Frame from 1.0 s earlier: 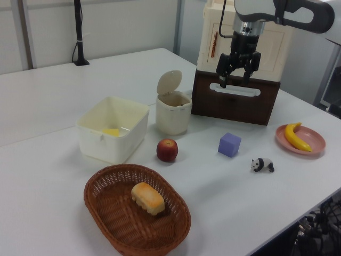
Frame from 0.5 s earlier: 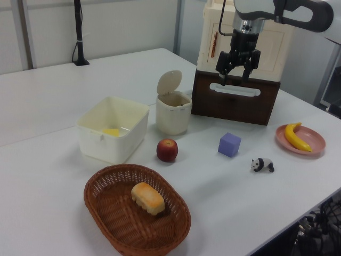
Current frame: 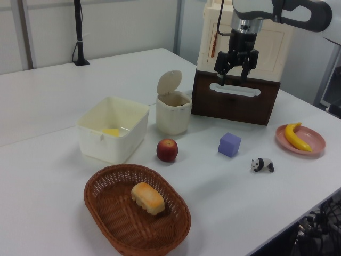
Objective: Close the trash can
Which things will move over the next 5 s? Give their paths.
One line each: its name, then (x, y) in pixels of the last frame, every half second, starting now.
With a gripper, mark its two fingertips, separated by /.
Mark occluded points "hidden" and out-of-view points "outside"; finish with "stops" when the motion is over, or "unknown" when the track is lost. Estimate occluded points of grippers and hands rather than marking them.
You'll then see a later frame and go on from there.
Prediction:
gripper: (241, 82)/(221, 85) (231, 74)/(221, 75) (207, 67)/(207, 67) (182, 59)/(182, 59) (177, 50)/(177, 50) (174, 60)/(173, 60) (175, 67)/(175, 67) (175, 70)/(175, 70) (176, 72)/(176, 72) (176, 79)/(176, 80) (179, 81)/(179, 81)

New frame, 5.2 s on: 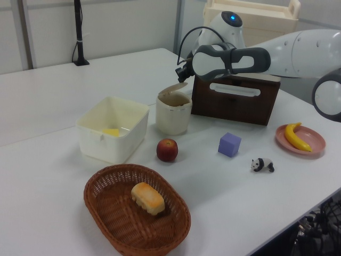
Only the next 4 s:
cream trash can lid: (173, 89) (174, 93) (174, 97) stops
gripper: (180, 81)/(180, 81) (181, 89)/(181, 89) (182, 99)/(182, 99) (182, 101)/(182, 101) (195, 81)/(194, 81) (230, 81)/(217, 85) (236, 84)/(215, 87) (243, 85)/(223, 89) (243, 86)/(224, 89)

